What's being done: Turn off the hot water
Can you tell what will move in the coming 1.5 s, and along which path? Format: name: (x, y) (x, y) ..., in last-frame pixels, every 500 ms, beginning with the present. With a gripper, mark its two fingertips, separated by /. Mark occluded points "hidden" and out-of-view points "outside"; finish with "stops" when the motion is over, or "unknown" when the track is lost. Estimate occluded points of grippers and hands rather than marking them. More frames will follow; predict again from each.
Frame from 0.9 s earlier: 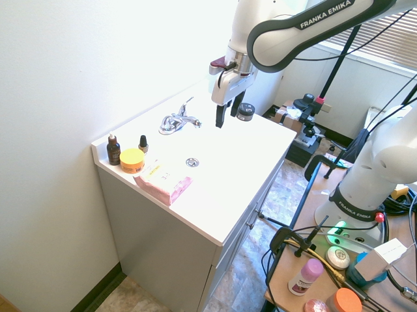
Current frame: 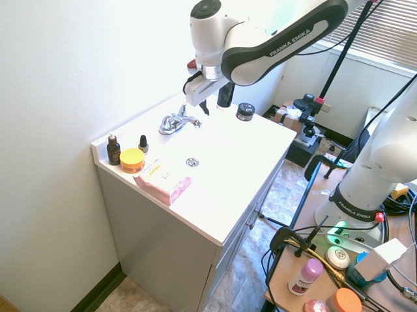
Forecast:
robot gripper: (208, 115)/(225, 101) (189, 119)/(207, 103) (182, 122)/(201, 105) (169, 123)/(188, 107)

